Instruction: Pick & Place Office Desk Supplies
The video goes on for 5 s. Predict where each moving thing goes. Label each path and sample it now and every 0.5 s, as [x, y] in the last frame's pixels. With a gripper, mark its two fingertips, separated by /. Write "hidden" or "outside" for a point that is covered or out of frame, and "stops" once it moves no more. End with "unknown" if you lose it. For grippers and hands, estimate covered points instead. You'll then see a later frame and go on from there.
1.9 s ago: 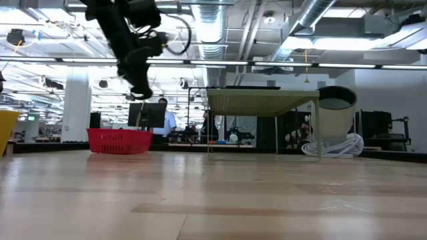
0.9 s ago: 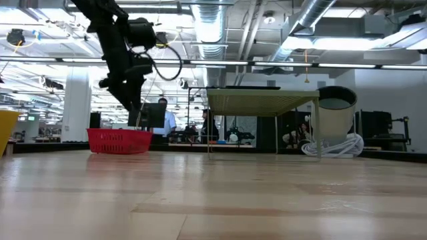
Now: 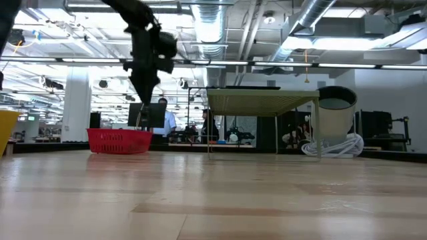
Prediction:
red plastic basket: [119, 141] [119, 141] [119, 141] [119, 141] [119, 141] [121, 141] [127, 133] [148, 102] [177, 61] [207, 46] [231, 53]
robot's left gripper: [147, 103]/[144, 102] [141, 117]/[137, 116] [142, 128]/[138, 127] [140, 133]/[136, 133] [140, 133]/[136, 134] [137, 139]/[135, 139] [136, 125]/[136, 125] [136, 99]/[136, 98] [151, 66]/[151, 66] [179, 54]/[179, 54] [204, 60]/[204, 60]

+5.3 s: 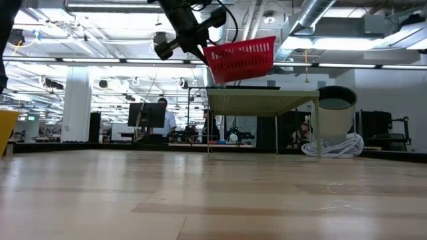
red plastic basket: [240, 60] [249, 68] [254, 70] [257, 70] [258, 78] [258, 79] stops
robot's left gripper: [209, 65]/[209, 65] [218, 75]/[218, 75] [228, 71]/[229, 71] [227, 73]/[228, 71] [224, 79]/[230, 74] [220, 72]/[227, 66] [220, 39]/[223, 35] [252, 56]/[252, 56] [258, 73]/[258, 73] [259, 70]/[259, 70] [264, 59]/[264, 59]

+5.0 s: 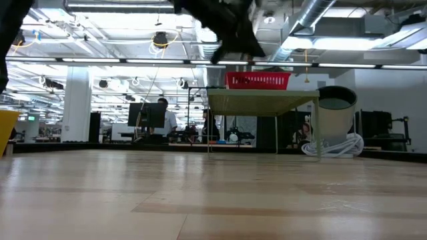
yellow plastic basket with boxes: [4, 132] [4, 132] [4, 132] [4, 132] [4, 132] [4, 132] [40, 114] [99, 84] [159, 53] [218, 24] [200, 32]
robot's left gripper: [264, 59]/[264, 59] outside outside [31, 76]/[8, 60] [8, 114]/outside outside outside [69, 118]/[68, 118] [140, 71]/[140, 71] [195, 40]/[195, 40] [189, 49]/[189, 49]

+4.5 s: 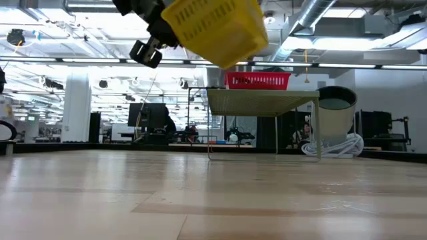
yellow plastic basket with boxes: [218, 24] [200, 32] [189, 35] [193, 17] [171, 2] [158, 1] [153, 0] [160, 0] [166, 0] [172, 0] [175, 0]
robot's left gripper: [195, 40]/[195, 40] [189, 49]/[189, 49] [163, 43]/[163, 43] [169, 24]/[169, 24] outside [133, 11]/[133, 11] [116, 2]/[116, 2] [144, 16]/[144, 16] outside outside outside

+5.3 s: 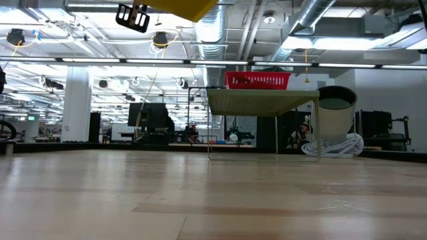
yellow plastic basket with boxes: [177, 0] [189, 12] [205, 26] [232, 49] [263, 54] [268, 44] [271, 56] [272, 65] [270, 67] [270, 71] [270, 72]
robot's left gripper: outside outside outside outside outside [154, 3]/outside outside outside outside stops
robot's right gripper: outside outside [208, 8]/[208, 8] [229, 29]/[229, 29] [268, 44]/[268, 44] [271, 27]/[271, 27] [271, 38]/[271, 38] [274, 53]/[274, 53] [273, 59]/[273, 59] [271, 66]/[271, 66] [270, 67]/[269, 66]

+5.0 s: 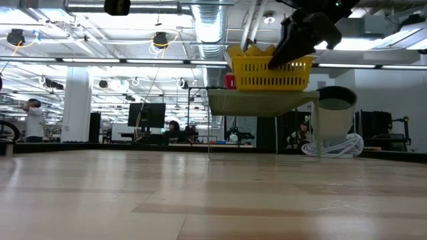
robot's left gripper: outside outside outside outside outside [110, 20]/[106, 12] [110, 47]/[108, 45] [116, 68]/[115, 66] [117, 79]/[116, 77] [117, 85]/[117, 83] [118, 85]/[117, 83]
robot's right gripper: [270, 67]/[269, 66] [269, 66]/[268, 64] [274, 39]/[273, 39] outside outside outside outside outside/[296, 8] outside/[286, 6] [368, 4]/[353, 16] [375, 32]/[362, 39]

